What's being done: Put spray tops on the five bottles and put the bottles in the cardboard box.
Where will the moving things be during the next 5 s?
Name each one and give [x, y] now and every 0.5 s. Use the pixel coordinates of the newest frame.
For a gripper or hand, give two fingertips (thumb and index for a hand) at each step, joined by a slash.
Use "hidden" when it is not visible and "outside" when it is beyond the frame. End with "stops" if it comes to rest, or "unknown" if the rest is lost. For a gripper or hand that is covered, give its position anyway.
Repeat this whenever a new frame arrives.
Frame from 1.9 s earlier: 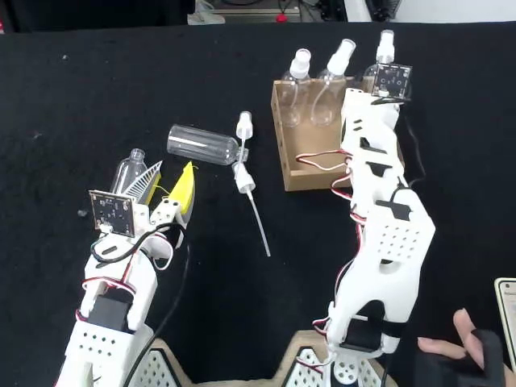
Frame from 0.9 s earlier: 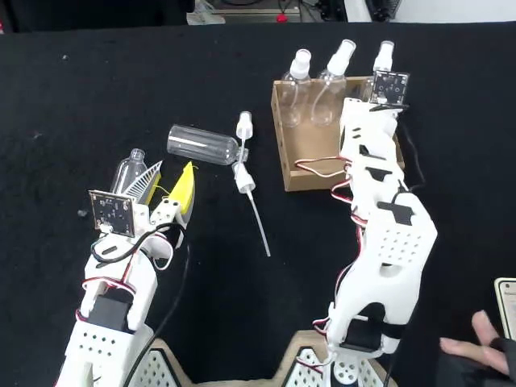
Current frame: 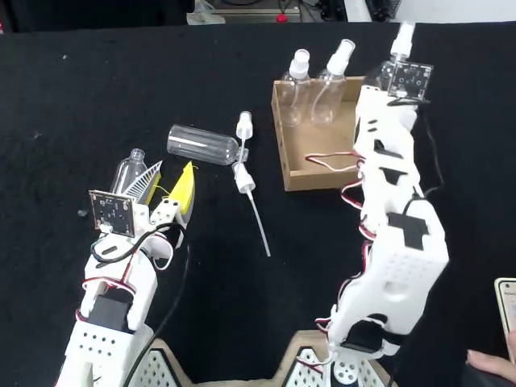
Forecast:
clear bottle with white spray top: [390, 72] [401, 77] [474, 123] [473, 152] [473, 181] [477, 187] [484, 179] [488, 171] [484, 168] stops
right gripper: [375, 70]/[404, 76] [385, 74]/[415, 81] [460, 113]/[489, 127] [461, 142]/[489, 157] [462, 171]/[488, 187] [468, 173]/[494, 191] [479, 158]/[503, 178] [486, 146]/[510, 167] [479, 148]/[506, 170] [475, 148]/[503, 168] [467, 155]/[513, 189]

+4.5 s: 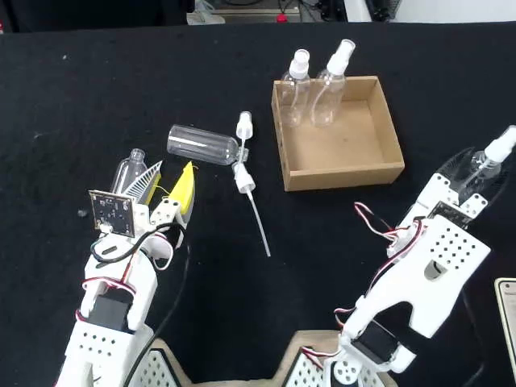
right gripper: [475, 148]/[503, 168] [467, 155]/[513, 189] [471, 149]/[514, 189] [473, 163]/[514, 201] [465, 170]/[514, 196] [469, 156]/[514, 180] [461, 157]/[514, 183] [461, 155]/[508, 179] [460, 153]/[501, 174] [460, 151]/[494, 170] [463, 148]/[493, 167]

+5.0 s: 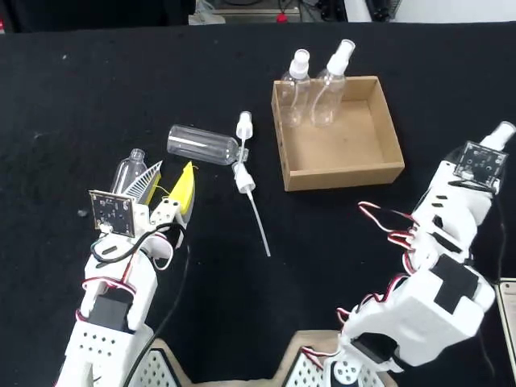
clear bottle with white spray top: [479, 164] [480, 123] [401, 85] [392, 83] [385, 80] [382, 77] [379, 77] [376, 78] [374, 78] stops
right gripper: [463, 148]/[493, 167] [460, 111]/[493, 125] [381, 79]/[414, 87] [373, 74]/[406, 83] [366, 70]/[399, 79] [364, 67]/[396, 75] [362, 65]/[394, 73] [359, 67]/[392, 75] [357, 68]/[390, 76] stops
hand on the right: outside outside outside outside [439, 385]/[432, 367] [428, 380]/[421, 352] [420, 368]/[414, 341] [417, 362]/[408, 342] [416, 356]/[404, 342] [417, 350]/[407, 335] [417, 349]/[407, 340]

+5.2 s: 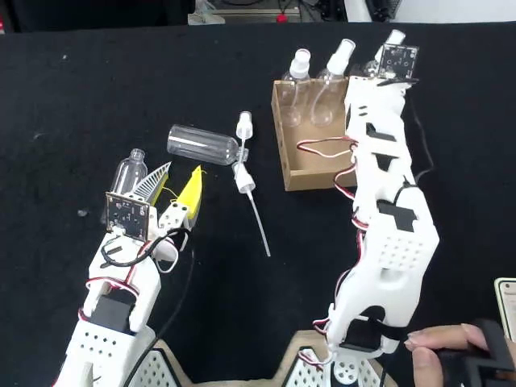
clear bottle with white spray top: [373, 74] [374, 74] [375, 74] [377, 76] [381, 81] [380, 83] [379, 84] [378, 86] [377, 87] stops
right gripper: [357, 65]/[389, 72] [358, 64]/[390, 71] [357, 64]/[391, 71] [358, 64]/[392, 71] [359, 64]/[395, 72] [358, 67]/[395, 75] [357, 71]/[395, 77] [356, 74]/[394, 80] stops
hand on the right: [417, 349]/[406, 343] [413, 352]/[401, 345] [414, 357]/[402, 350] [413, 360]/[401, 354] [409, 362]/[398, 355] [406, 364]/[396, 358] [404, 367]/[395, 362] [401, 370]/[393, 365] [401, 374]/[393, 370] [402, 379]/[395, 376] [407, 385]/[401, 383]

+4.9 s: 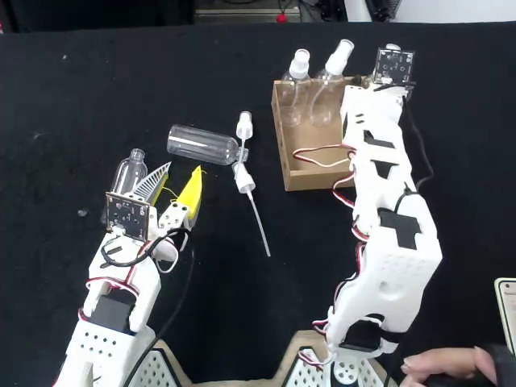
left gripper: [171, 162]/[200, 165] [171, 162]/[200, 165] [171, 162]/[200, 165] [171, 162]/[200, 165] [171, 162]/[200, 165] [171, 162]/[200, 165] [171, 162]/[200, 165] [171, 162]/[200, 165] [171, 162]/[200, 165] [163, 160]/[192, 162] [142, 156]/[171, 155]
right gripper: [357, 76]/[397, 82] [357, 78]/[397, 84] [358, 80]/[398, 86] [358, 81]/[398, 87] [356, 81]/[398, 87] [352, 81]/[396, 87] [345, 88]/[391, 93] [333, 106]/[381, 108] [322, 124]/[371, 124] [297, 149]/[343, 144] [253, 184]/[291, 171]

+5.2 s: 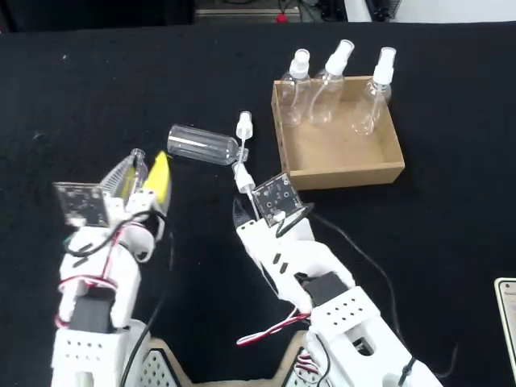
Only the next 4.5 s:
clear uncapped bottle: [127, 191] [127, 191] [127, 191] [127, 191] [127, 191] [127, 192] [132, 201] [147, 223] [162, 245] [171, 258]
left gripper: [134, 155]/[163, 152] [106, 143]/[139, 139] [91, 158]/[124, 153] [104, 163]/[138, 165] [108, 156]/[143, 159] [111, 170]/[146, 174] [120, 187]/[155, 191] [138, 207]/[172, 212] [157, 227]/[188, 233] [168, 239]/[198, 246]
right gripper: [235, 198]/[270, 182] [229, 208]/[262, 190] [227, 208]/[260, 190] [227, 208]/[260, 190] [228, 208]/[261, 190] [228, 207]/[261, 190] [231, 206]/[265, 188] [235, 202]/[271, 184] [239, 199]/[278, 180] [242, 197]/[281, 178]

